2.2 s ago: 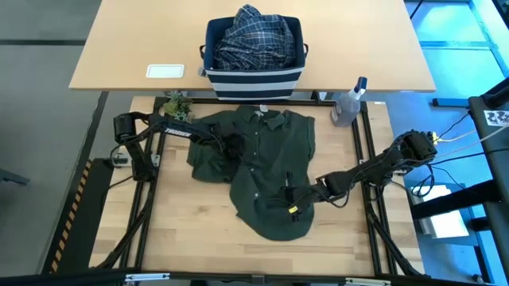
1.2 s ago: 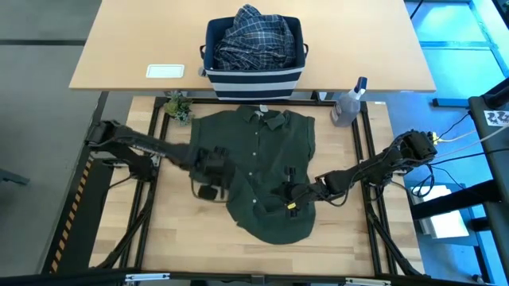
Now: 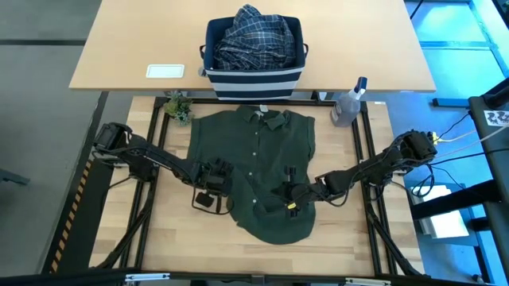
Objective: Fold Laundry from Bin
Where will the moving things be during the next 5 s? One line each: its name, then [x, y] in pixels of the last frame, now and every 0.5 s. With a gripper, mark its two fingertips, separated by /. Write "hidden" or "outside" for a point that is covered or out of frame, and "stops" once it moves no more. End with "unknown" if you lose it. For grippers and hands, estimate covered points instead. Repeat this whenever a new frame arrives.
dark green button-up shirt: [260, 167] [260, 167] [258, 174] [255, 181] [253, 187] stops
robot's left gripper: [226, 180]/[223, 186] [225, 185]/[225, 185] [224, 207]/[224, 207] [205, 236]/[205, 236] [188, 253]/[188, 253] [183, 246]/[181, 249] [187, 233]/[184, 239] [233, 199]/[230, 205] [251, 165]/[250, 171] [262, 155]/[261, 161] [259, 151]/[258, 155]
robot's right gripper: [271, 190]/[271, 190] [271, 190]/[271, 190] [281, 172]/[281, 172] [282, 166]/[282, 166] [283, 165]/[283, 165] [283, 169]/[283, 169] [281, 173]/[281, 173] [289, 155]/[289, 155] [298, 152]/[298, 152] [299, 152]/[299, 152] [308, 148]/[308, 148]

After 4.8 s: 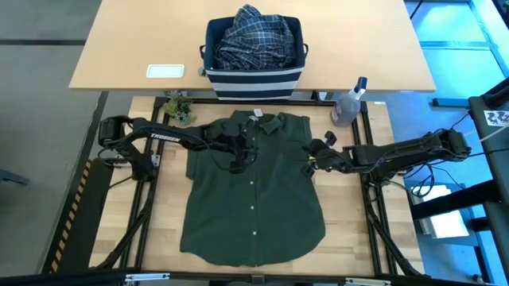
robot's left gripper: [259, 150]/[258, 155] [264, 145]/[264, 150] [263, 127]/[264, 131] [273, 122]/[273, 127] [274, 119]/[274, 126] [263, 127]/[264, 131] [245, 135]/[246, 138] [255, 122]/[255, 126] [266, 130]/[265, 135] [270, 143]/[269, 148] [275, 151]/[273, 156]
robot's right gripper: [303, 147]/[303, 147] [314, 149]/[315, 148] [309, 144]/[316, 139] [309, 143]/[315, 138] [308, 144]/[315, 138] [307, 147]/[313, 141] [306, 150]/[311, 145] [308, 169]/[312, 163] [311, 195]/[315, 189] [308, 205]/[313, 199] [308, 200]/[309, 199]

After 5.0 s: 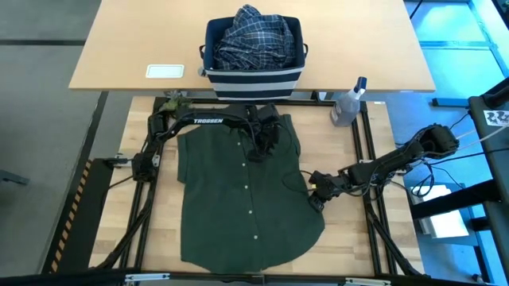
dark green button-up shirt: [245, 194] [245, 194] [245, 195] [245, 195] [243, 197] [240, 200] [240, 200] [240, 200] [240, 200] [238, 201] [235, 202]
robot's left gripper: [275, 151]/[273, 156] [283, 140]/[282, 146] [276, 125]/[275, 133] [260, 125]/[261, 133] [239, 128]/[241, 136] [228, 140]/[229, 148] [245, 123]/[246, 132] [251, 121]/[252, 129] [250, 126]/[251, 134] [254, 127]/[254, 127] [243, 119]/[243, 119]
robot's right gripper: [308, 200]/[309, 199] [301, 201]/[301, 201] [300, 207]/[300, 206] [300, 207]/[300, 207] [302, 211]/[302, 211] [304, 213]/[304, 213] [304, 212]/[305, 212] [304, 212]/[304, 212] [304, 212]/[304, 212] [303, 206]/[303, 206] [291, 198]/[291, 198]

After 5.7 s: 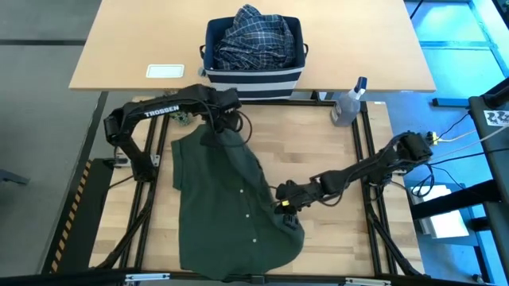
dark green button-up shirt: [230, 204] [229, 205] [228, 206] [226, 205] [224, 203] [224, 202] [224, 201] [225, 198] [227, 198] [232, 198] [247, 194]
robot's left gripper: [223, 131]/[223, 131] [213, 140]/[213, 140] [202, 143]/[202, 143] [194, 139]/[194, 139] [202, 135]/[202, 136] [209, 130]/[209, 132] [214, 127]/[214, 128] [222, 122]/[222, 122] [216, 122]/[216, 125] [217, 133]/[217, 137] [221, 154]/[220, 158]
robot's right gripper: [275, 212]/[275, 212] [273, 218]/[273, 218] [272, 220]/[272, 220] [281, 223]/[281, 215] [286, 212]/[287, 203] [272, 223]/[271, 220] [273, 224]/[273, 223] [282, 218]/[282, 218] [285, 218]/[285, 218] [288, 214]/[288, 214] [311, 196]/[311, 196]

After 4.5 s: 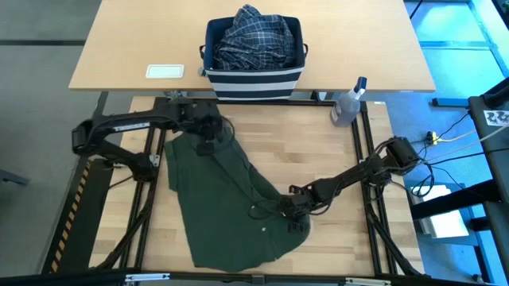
dark green button-up shirt: [231, 199] [246, 194] [250, 195] [250, 195] [250, 195] [250, 195] [251, 194] [256, 193] [265, 195] stops
robot's left gripper: [217, 131]/[217, 135] [221, 153]/[221, 157] [213, 167]/[213, 171] [206, 171]/[206, 174] [211, 187]/[211, 190] [209, 175]/[209, 178] [207, 158]/[208, 161] [201, 177]/[202, 178] [221, 204]/[220, 205] [216, 186]/[216, 187] [220, 152]/[220, 154]
robot's right gripper: [288, 214]/[288, 214] [309, 198]/[309, 198] [313, 188]/[313, 188] [310, 208]/[310, 208] [323, 192]/[323, 192] [318, 200]/[318, 200] [297, 213]/[297, 213] [313, 203]/[313, 203] [314, 186]/[314, 186] [317, 186]/[317, 186] [309, 186]/[309, 185]

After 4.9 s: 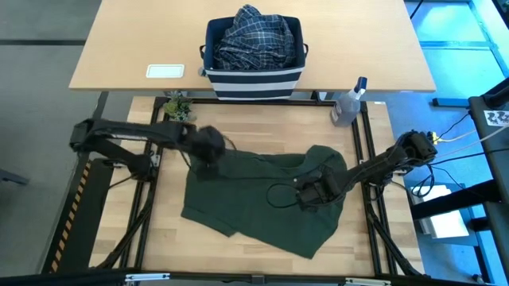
robot's left gripper: [220, 156]/[220, 158] [215, 148]/[216, 153] [217, 147]/[218, 152] [221, 148]/[222, 153] [224, 150]/[225, 154] [222, 149]/[223, 153] [223, 144]/[225, 151] [222, 151]/[224, 157] [227, 149]/[229, 153] [223, 151]/[224, 156] [224, 155]/[224, 155]
robot's right gripper: [310, 186]/[310, 186] [303, 187]/[303, 187] [300, 187]/[300, 187] [297, 188]/[297, 188] [298, 167]/[298, 167] [298, 162]/[298, 162] [295, 162]/[295, 162] [295, 162]/[295, 162] [294, 162]/[294, 162] [294, 162]/[294, 162] [301, 155]/[301, 155]

